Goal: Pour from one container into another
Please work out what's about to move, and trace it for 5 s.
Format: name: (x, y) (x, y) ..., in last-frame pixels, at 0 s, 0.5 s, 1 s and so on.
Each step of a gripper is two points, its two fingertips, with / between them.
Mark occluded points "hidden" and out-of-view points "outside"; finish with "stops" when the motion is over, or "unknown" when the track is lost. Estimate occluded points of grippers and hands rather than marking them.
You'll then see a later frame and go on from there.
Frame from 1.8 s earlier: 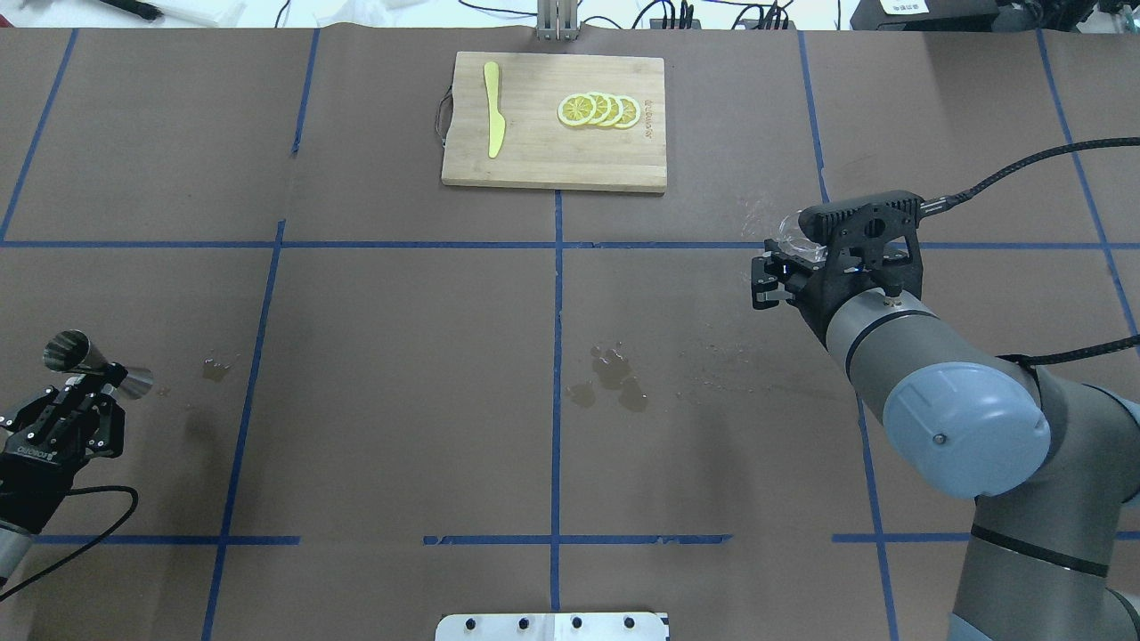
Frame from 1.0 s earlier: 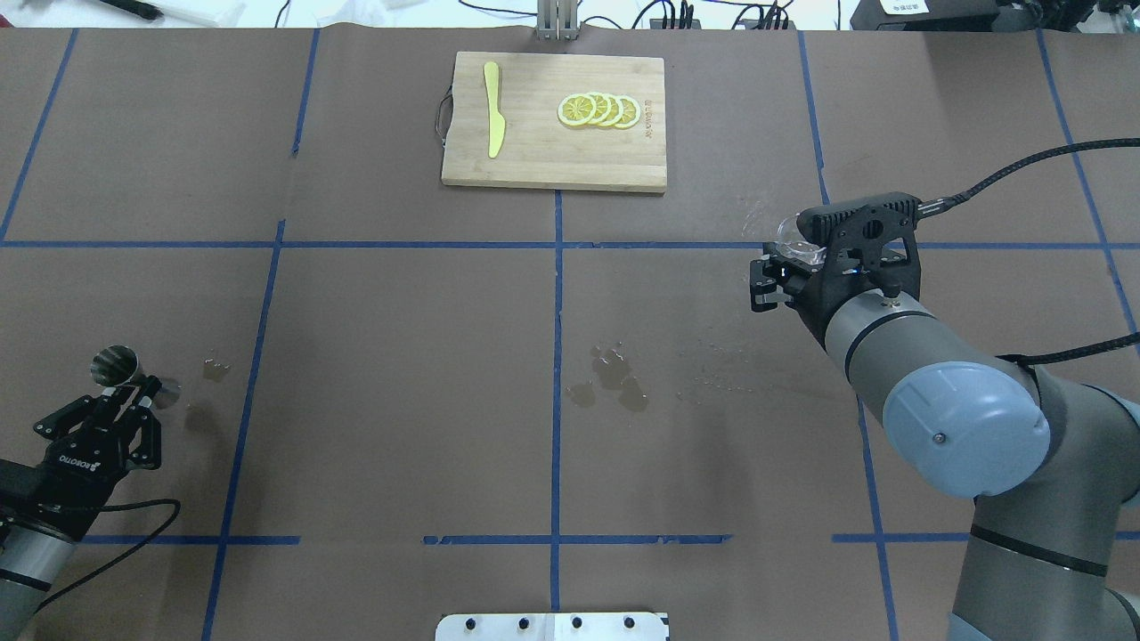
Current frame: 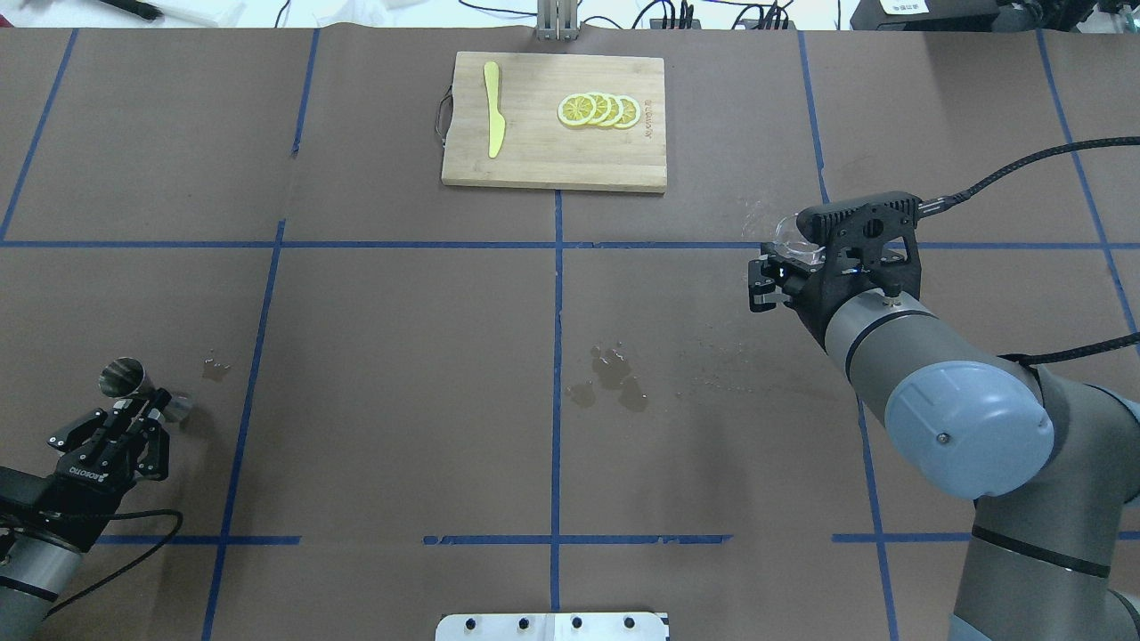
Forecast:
robot's left gripper: (151, 389)/(166, 393) (155, 393)/(170, 397) (160, 398)/(175, 402) (161, 400)/(176, 403) (162, 400)/(177, 404) (163, 401)/(178, 405) (164, 401)/(179, 405) (164, 402)/(179, 406) (160, 401)/(184, 408) (144, 400)/(188, 411) (115, 398)/(182, 415)

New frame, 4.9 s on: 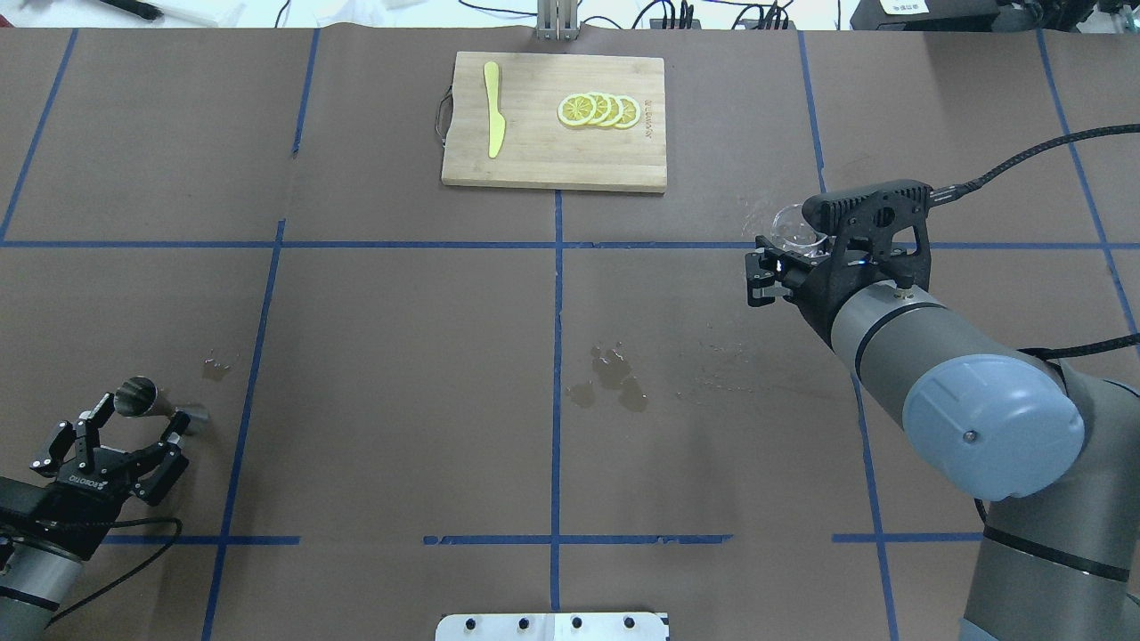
robot's left gripper: (119, 399)/(185, 416) (110, 402)/(178, 420) (93, 431)/(161, 450) (70, 466)/(140, 484) (32, 467)/(106, 478) (48, 463)/(126, 474) (135, 463)/(219, 472) (167, 424)/(256, 429) (172, 369)/(266, 367) (123, 278)/(224, 266) (14, 141)/(135, 117)

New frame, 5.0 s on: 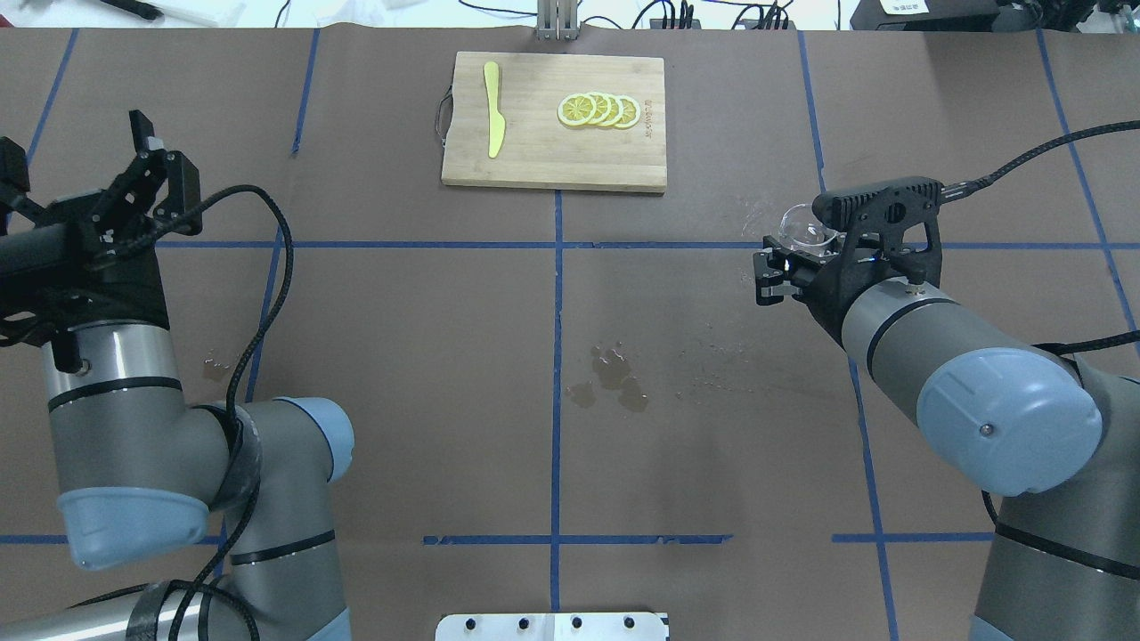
clear glass cup: (805, 230) (808, 226) (811, 224) (814, 222) (816, 219) (821, 219) (832, 210) (838, 218) (836, 253) (835, 292) (841, 322)
robot's left gripper: (11, 138)/(133, 114) outside/(82, 58) outside outside outside outside outside outside outside outside outside
robot's right gripper: (763, 243)/(807, 235) (764, 239)/(808, 232) (767, 237)/(812, 230) (771, 234)/(816, 227) (773, 231)/(818, 224) (778, 231)/(823, 224) (788, 220)/(833, 214) (793, 224)/(837, 221) (807, 248)/(847, 248) (799, 289)/(837, 289) (807, 319)/(842, 320)

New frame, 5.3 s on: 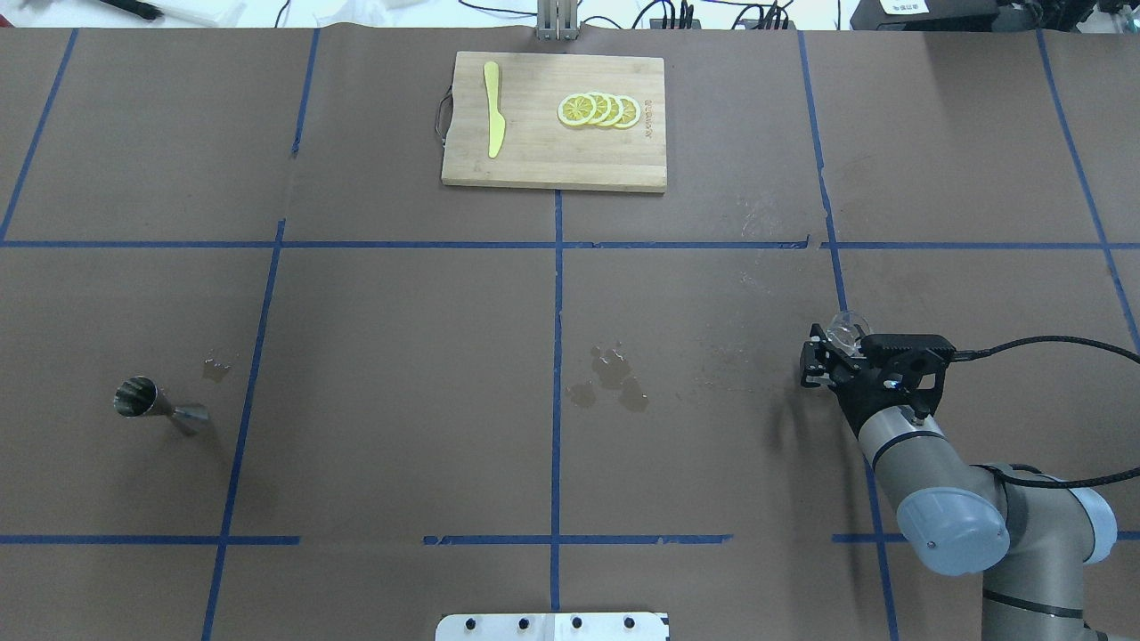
clear glass cup: (844, 337) (845, 345) (845, 353) (846, 361) stops
robot's right gripper: (808, 328)/(842, 329) (813, 342)/(847, 341) (810, 348)/(847, 347) (806, 354)/(860, 352) (806, 353)/(870, 350) (846, 367)/(913, 360) (917, 352)/(984, 342) (1072, 287)/(1138, 270) outside outside outside

